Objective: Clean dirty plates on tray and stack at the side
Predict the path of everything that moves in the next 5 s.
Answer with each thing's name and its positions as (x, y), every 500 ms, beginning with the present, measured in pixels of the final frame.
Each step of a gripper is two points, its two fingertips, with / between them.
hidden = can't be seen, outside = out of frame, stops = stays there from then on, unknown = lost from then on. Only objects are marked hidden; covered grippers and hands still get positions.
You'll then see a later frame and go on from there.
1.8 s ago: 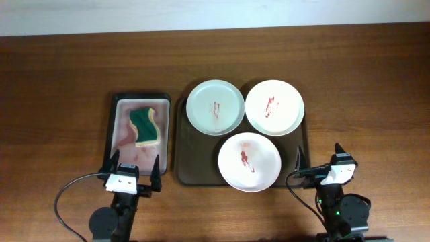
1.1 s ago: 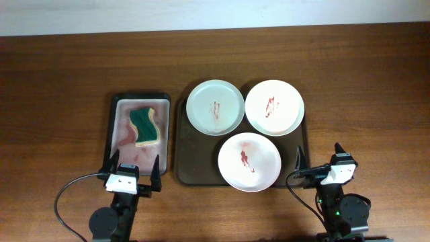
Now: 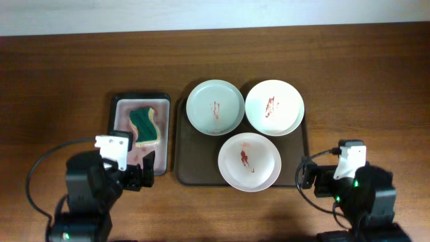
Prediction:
green and yellow sponge: (144, 126) (144, 126) (145, 127) (146, 133) (147, 139) (149, 144) (151, 149) (150, 139) (159, 139) (157, 129) (153, 121)
robot's left gripper: (116, 149)/(153, 153) (118, 126)/(154, 129) (129, 123)/(157, 118) (146, 128)/(146, 128) (154, 145)/(154, 145) (151, 147)/(157, 146) (154, 150)/(155, 150) (149, 126)/(149, 126) (166, 141)/(166, 141) (158, 129)/(158, 129) (129, 109)/(129, 109)
robot's right gripper: (303, 157)/(340, 156) (293, 148)/(327, 145) (291, 147)/(325, 145) (291, 147)/(324, 145) (280, 154)/(298, 155) (279, 166)/(281, 166) (273, 164)/(274, 164) stops

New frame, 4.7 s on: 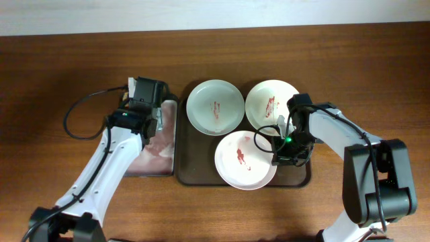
green and yellow sponge: (152, 119) (154, 122) (156, 124) (173, 131) (200, 140) (227, 150) (242, 154) (239, 149) (243, 141) (226, 155) (183, 138)
pale pink plate: (245, 160) (245, 160) (245, 160) (245, 160) (245, 160) (245, 160) (245, 159) (245, 157) (246, 162) (243, 161) (254, 155)
robot's left gripper: (140, 115)/(140, 115) (128, 109)/(128, 109) (131, 109)/(131, 109) (166, 139)/(166, 139) (223, 131)/(223, 131) (247, 158)/(247, 158) (251, 150)/(251, 150) (239, 148)/(239, 148) (244, 139)/(244, 139) (228, 154)/(228, 154) (183, 134)/(183, 134)

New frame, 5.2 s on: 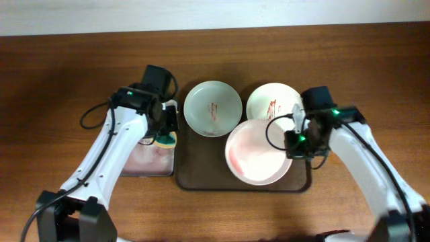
green and yellow sponge: (166, 132) (162, 128) (161, 128) (161, 128) (161, 128) (161, 128) (161, 128) (166, 125) (211, 135) (212, 140) (197, 131)
pale pink plate: (259, 152) (265, 133) (294, 122) (344, 121) (347, 122) (339, 123) stops
pale blue plate: (213, 109) (213, 109) (213, 109) (213, 109) (213, 109) (213, 109) (211, 141) (216, 138) (217, 141) (217, 142) (222, 141)
robot's left gripper: (165, 129)/(165, 129) (160, 123)/(160, 123) (160, 123)/(160, 123) (160, 123)/(160, 123) (160, 123)/(160, 123) (160, 123)/(160, 123) (160, 123)/(160, 123) (166, 123)/(166, 123) (219, 130)/(219, 130) (206, 141)/(206, 141) (203, 132)/(203, 132)
robot's right gripper: (291, 152)/(291, 152) (301, 132)/(301, 132) (299, 117)/(299, 117) (360, 133)/(361, 133) (342, 115)/(355, 126) (237, 121)/(248, 123) (238, 151)/(238, 151) (244, 139)/(244, 139) (245, 144)/(245, 144) stops

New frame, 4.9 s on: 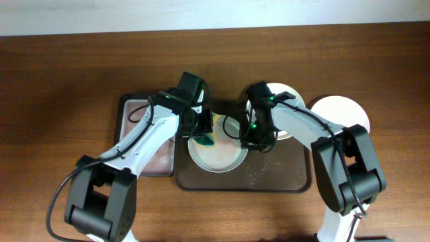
green and yellow sponge: (205, 132) (166, 130) (150, 129) (150, 130) (150, 130) (150, 131) (150, 132) (150, 132) (150, 132) (153, 129) (157, 126)
pale blue plate: (218, 143) (241, 132) (260, 121) (276, 112) (292, 103) (331, 117) (340, 121) stops
cream plate: (276, 111) (276, 111) (276, 111) (276, 111) (276, 111) (275, 111) (265, 120) (254, 131) (242, 142) (237, 142) (234, 138)
robot's left gripper: (206, 130)/(206, 130) (157, 127)/(157, 127) (151, 127)/(151, 127) (151, 127)/(151, 127) (150, 128)/(150, 128) (150, 129)/(150, 129) (150, 129)/(150, 129) (150, 129)/(150, 129) (150, 129)/(150, 129) (151, 129)/(151, 129) (172, 122)/(172, 122)
robot's right gripper: (243, 147)/(247, 147) (257, 133)/(257, 133) (271, 121)/(271, 121) (272, 116)/(273, 116) (297, 113)/(298, 113) (358, 133)/(362, 136) (302, 122)/(317, 129) (276, 141)/(278, 142) (261, 127)/(271, 128) (263, 144)/(265, 145) (262, 138)/(263, 138)

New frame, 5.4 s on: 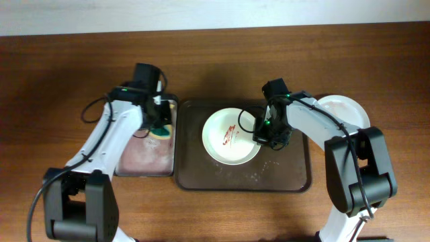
green and yellow sponge: (161, 124) (155, 135) (139, 122) (146, 112) (150, 114) (176, 123) (201, 131) (214, 133) (210, 127) (177, 120) (151, 126)
cream plate: (232, 136) (232, 136) (232, 136) (232, 136) (232, 136) (231, 137) (231, 137) (231, 138) (231, 138) (235, 137) (251, 127)
robot's left gripper: (161, 120)/(161, 120) (156, 133)/(156, 133) (137, 118)/(137, 118) (131, 113)/(131, 113) (152, 112)/(152, 112) (224, 117)/(224, 117) (235, 137)/(235, 137) (230, 127)/(230, 127) (228, 132)/(228, 132) (173, 116)/(173, 116) (152, 129)/(152, 129)
robot's right gripper: (259, 144)/(260, 144) (260, 144)/(260, 144) (260, 144)/(260, 144) (260, 144)/(260, 144) (260, 144)/(260, 144) (260, 144)/(260, 145) (260, 145)/(260, 145) (259, 145)/(259, 145) (259, 146)/(259, 146) (259, 142)/(259, 142) (301, 122)/(301, 122)

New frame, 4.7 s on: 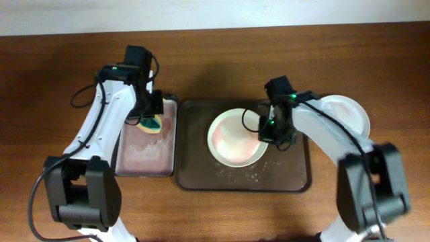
green and yellow sponge: (150, 118) (152, 132) (152, 135) (154, 130) (156, 129) (159, 128) (160, 129) (158, 133) stops
cream plate: (238, 137) (259, 120) (263, 114) (262, 114) (262, 114) (262, 114) (262, 114) (262, 114) (264, 110) (268, 103) (268, 99)
robot's left gripper: (152, 114)/(152, 114) (144, 134)/(162, 132) (139, 121)/(161, 118) (150, 119)/(153, 119) (143, 140)/(163, 138) (142, 137)/(159, 136) (146, 140)/(165, 138) (146, 125)/(171, 122) (162, 126)/(162, 126) (141, 130)/(171, 125) (140, 131)/(171, 126)
robot's right gripper: (267, 139)/(267, 140) (298, 117)/(298, 117) (287, 112)/(287, 112) (287, 111)/(287, 111) (287, 111)/(287, 111) (287, 111)/(287, 111) (287, 112)/(288, 112) (287, 112)/(288, 112) (288, 112)/(288, 112) (293, 102)/(293, 102) (308, 105)/(308, 105)

